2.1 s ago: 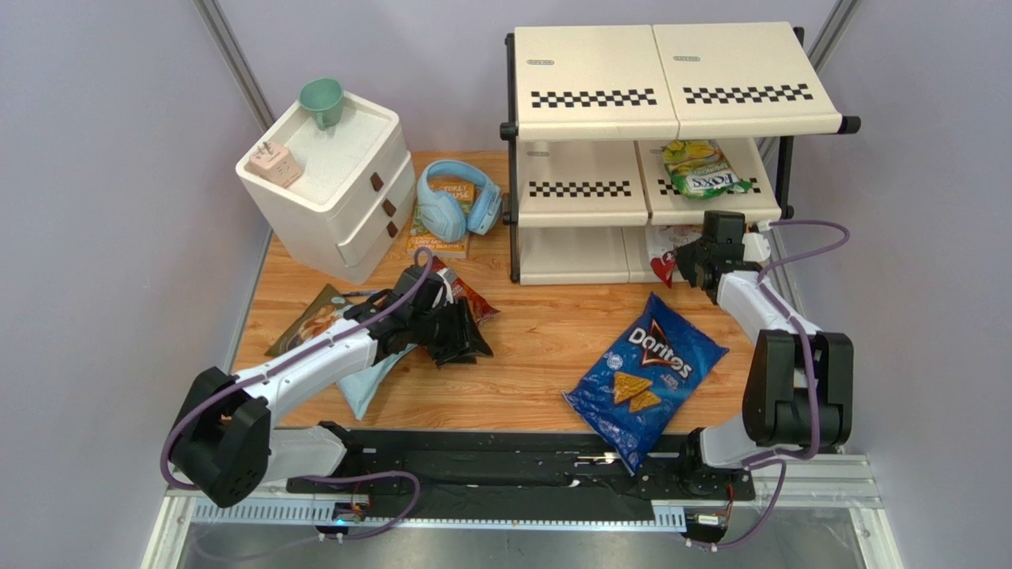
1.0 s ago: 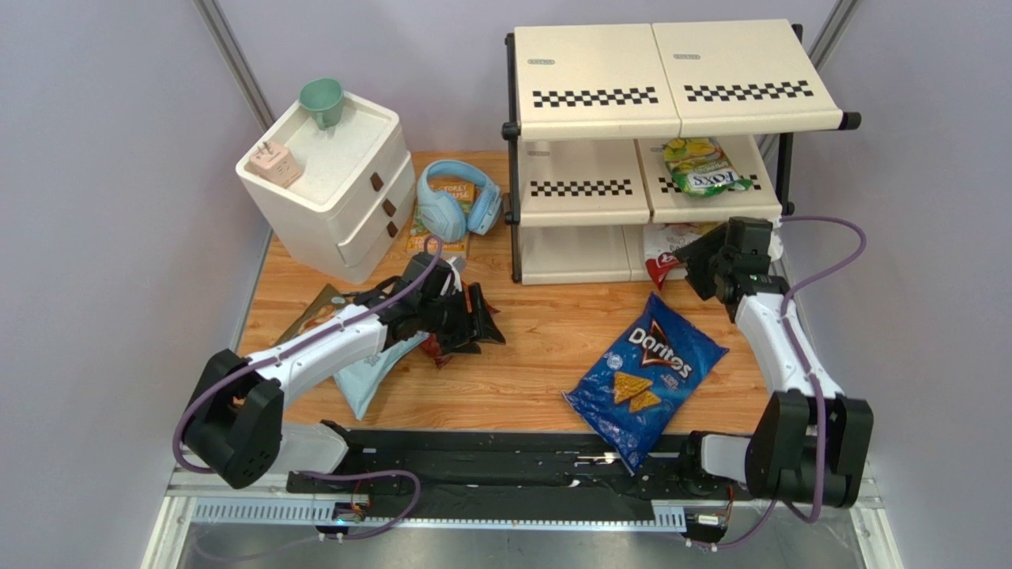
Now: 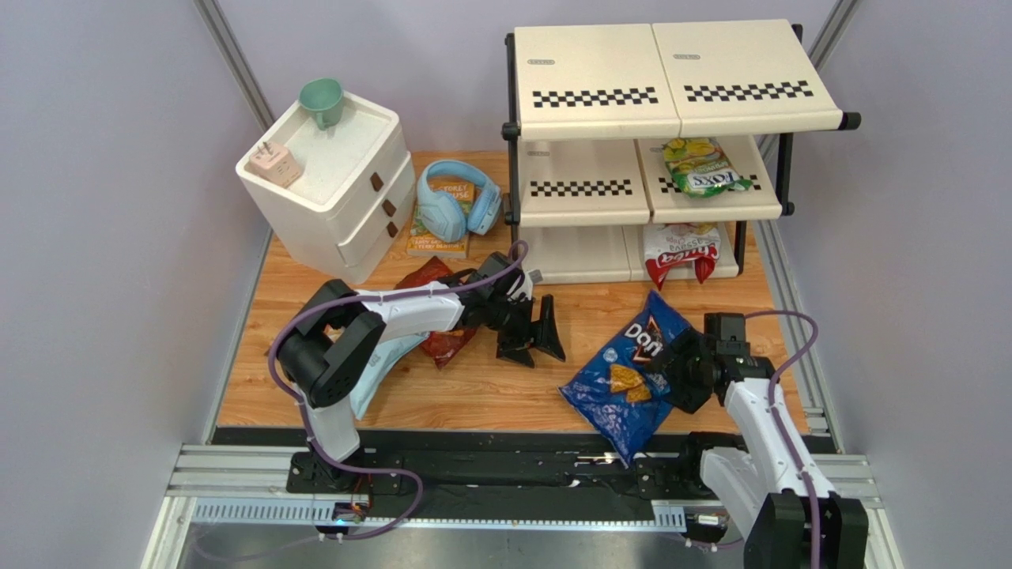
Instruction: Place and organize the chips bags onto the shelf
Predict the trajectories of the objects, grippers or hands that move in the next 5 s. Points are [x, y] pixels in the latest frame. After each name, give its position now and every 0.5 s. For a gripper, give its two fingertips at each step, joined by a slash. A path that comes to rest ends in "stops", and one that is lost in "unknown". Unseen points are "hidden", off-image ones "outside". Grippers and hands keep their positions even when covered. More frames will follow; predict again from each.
blue Doritos bag: [636, 376] [603, 368] [590, 367] [578, 371] [570, 371] [552, 362] [529, 353] [539, 346] [546, 349] stops
robot's left gripper: [536, 364]/[565, 358] [537, 353]/[564, 348] [544, 353]/[568, 349] [557, 375]/[575, 373] [560, 389]/[560, 389] [544, 372]/[544, 372] [515, 363]/[515, 363] [528, 362]/[528, 362] [535, 366]/[535, 366] [542, 366]/[542, 366] [547, 366]/[547, 366]
robot's right gripper: [642, 371]/[664, 397] [598, 374]/[624, 392] [590, 378]/[614, 393] [580, 384]/[606, 395] [572, 376]/[597, 386] [581, 338]/[608, 351] [589, 375]/[613, 398] [585, 375]/[606, 413] [582, 368]/[599, 410] [582, 357]/[596, 401] [570, 352]/[586, 395]

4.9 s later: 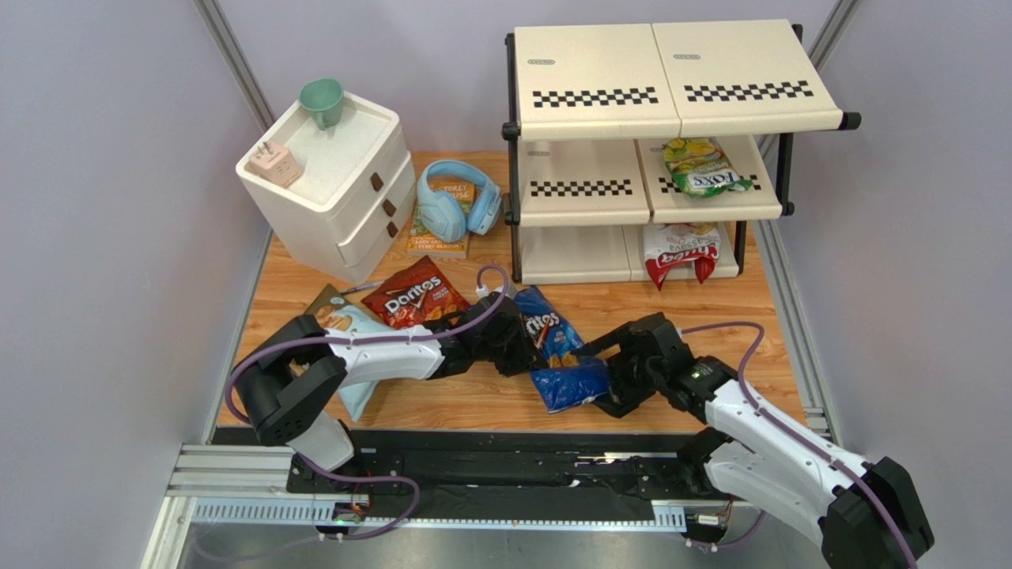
blue Doritos bag: [552, 349] [551, 348] [548, 348] [548, 348] [555, 349] [565, 344] [576, 329] [575, 273] [569, 259] stops
robot's left gripper: [548, 365]/[548, 365] [546, 367]/[546, 367] [548, 366]/[548, 366] [552, 370]/[552, 370] [522, 371]/[540, 366] [473, 350]/[491, 342] [450, 355]/[468, 346] stops
robot's right gripper: [572, 354]/[588, 397] [561, 352]/[577, 395] [552, 353]/[569, 393] [557, 377]/[559, 381] [571, 377]/[571, 378] [585, 339]/[586, 339] [589, 300]/[589, 300] [590, 245]/[590, 245] [584, 229]/[584, 229] [591, 256]/[592, 256] [594, 270]/[594, 270]

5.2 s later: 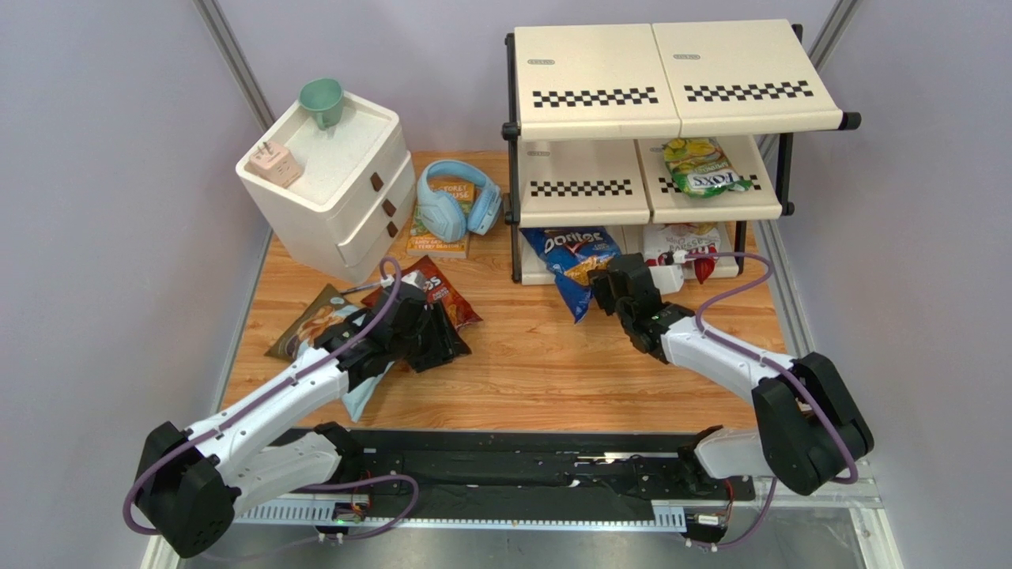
red Doritos bag: [422, 305] [422, 305] [422, 305] [422, 305] [422, 305] [422, 305] [422, 305] [424, 310] [460, 328] [496, 343] [496, 343]
robot's left gripper: [451, 357]/[469, 349] [450, 357]/[468, 350] [446, 359]/[464, 352] [445, 360]/[463, 353] [445, 361]/[463, 354] [444, 358]/[464, 351] [424, 314]/[465, 305] [413, 303]/[452, 296] [462, 341]/[498, 339] [475, 338]/[514, 340] [445, 377]/[482, 370]
robot's right gripper: [592, 274]/[592, 274] [581, 264]/[581, 265] [584, 262]/[584, 262] [580, 251]/[580, 251] [577, 241]/[573, 271] [562, 241]/[565, 282] [550, 297]/[572, 334] [555, 321]/[585, 350] [561, 318]/[590, 346] [563, 322]/[593, 348] [562, 341]/[592, 366]

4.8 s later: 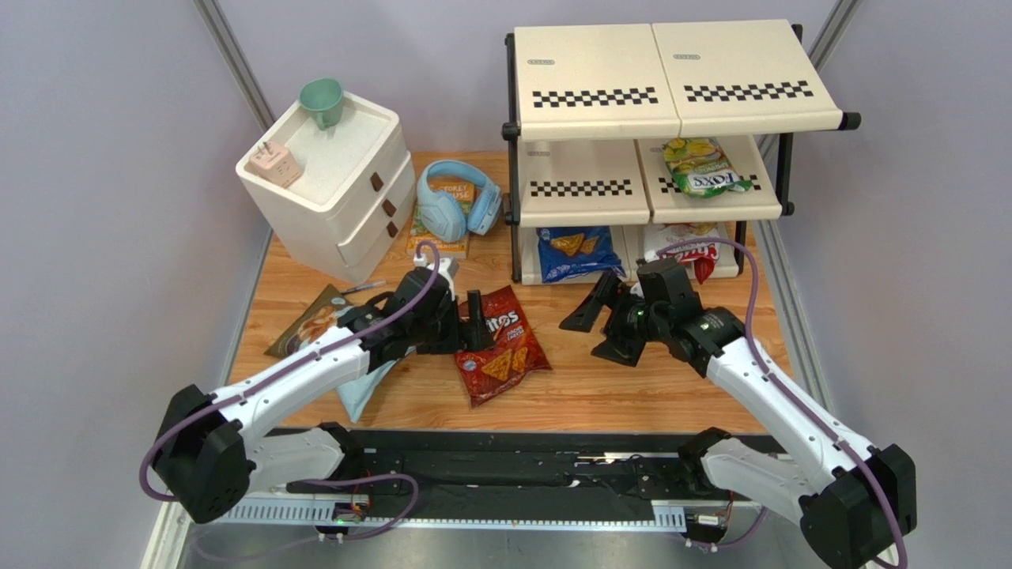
red Doritos bag: [496, 343] [498, 342] [509, 334] [507, 339] [504, 343] [499, 345] [495, 345] [494, 345] [493, 347] [523, 354] [564, 311]
robot's left gripper: [454, 344]/[492, 342] [455, 374]/[488, 364] [486, 359]/[509, 350] [499, 367]/[499, 367] [493, 368]/[493, 368] [489, 373]/[489, 373] [490, 377]/[490, 377] [492, 377]/[492, 377] [491, 379]/[491, 379] [457, 351]/[482, 347] [447, 353]/[472, 347]
robot's right gripper: [562, 326]/[592, 351] [563, 354]/[590, 381] [560, 353]/[579, 383] [542, 364]/[568, 389] [509, 356]/[539, 376] [489, 360]/[521, 379] [500, 366]/[513, 374] [480, 350]/[507, 368] [488, 360]/[492, 363] [525, 372]/[527, 373] [563, 329]/[564, 330]

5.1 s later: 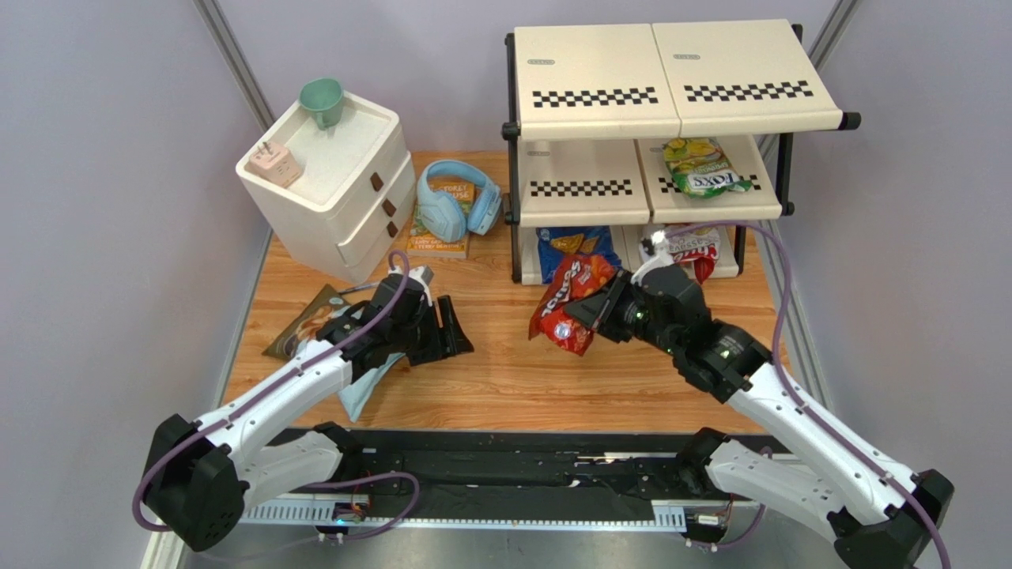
red Doritos bag: [572, 300] [606, 223] [593, 189] [587, 181] [580, 180] [579, 173] [578, 167] [575, 165] [572, 172] [572, 181] [572, 188]
robot's left gripper: [447, 354]/[472, 347] [450, 355]/[474, 349] [448, 360]/[472, 354] [449, 368]/[473, 363] [448, 362]/[472, 356] [447, 365]/[471, 358] [447, 364]/[471, 357] [449, 366]/[473, 359] [452, 363]/[475, 357] [449, 359]/[473, 352] [450, 306]/[476, 302]
robot's right gripper: [569, 311]/[570, 311] [601, 222]/[602, 223] [586, 185]/[587, 186] [578, 176]/[578, 177] [586, 202]/[586, 203] [581, 193]/[581, 194] [576, 170]/[575, 181] [583, 152]/[577, 187] [557, 173]/[556, 210] [560, 228]/[565, 264] [560, 224]/[570, 258]

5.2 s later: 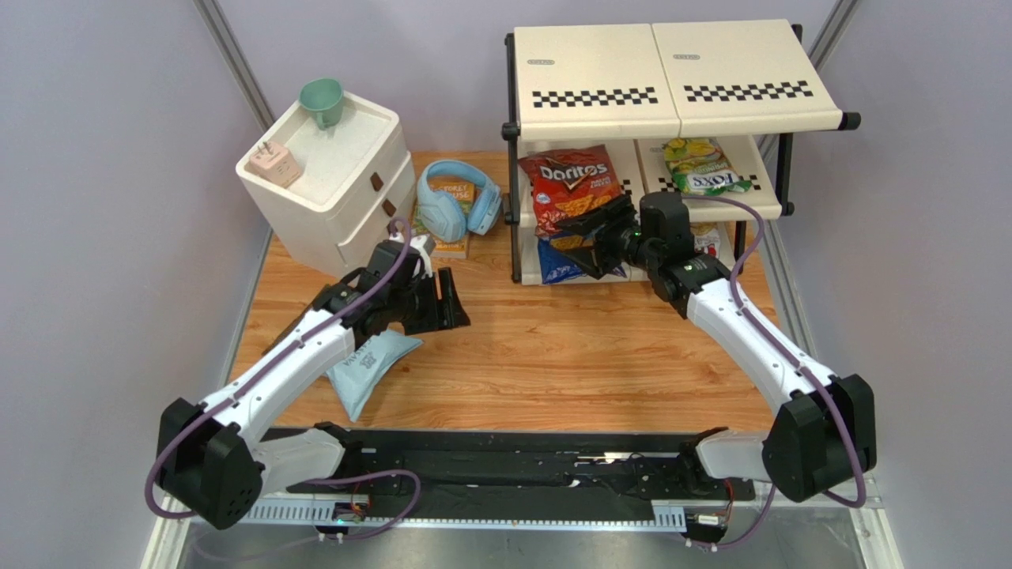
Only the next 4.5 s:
light blue cassava chips bag: [343, 348] [343, 348] [343, 348] [343, 348] [343, 348] [348, 345] [381, 344] [440, 351] [470, 352] [474, 349]
robot's left gripper: [442, 325]/[468, 321] [426, 346]/[455, 341] [391, 331]/[430, 321] [330, 341]/[370, 321] [292, 360]/[325, 329] [286, 366]/[317, 332] [323, 354]/[355, 326] [383, 343]/[421, 329] [417, 320]/[456, 309] [425, 361]/[460, 347]
robot's right gripper: [558, 222]/[565, 249] [552, 204]/[560, 235] [564, 209]/[576, 243] [551, 261]/[571, 290] [554, 275]/[574, 304] [578, 272]/[595, 302] [582, 278]/[599, 309] [583, 291]/[601, 321] [584, 314]/[602, 342] [568, 318]/[586, 345]

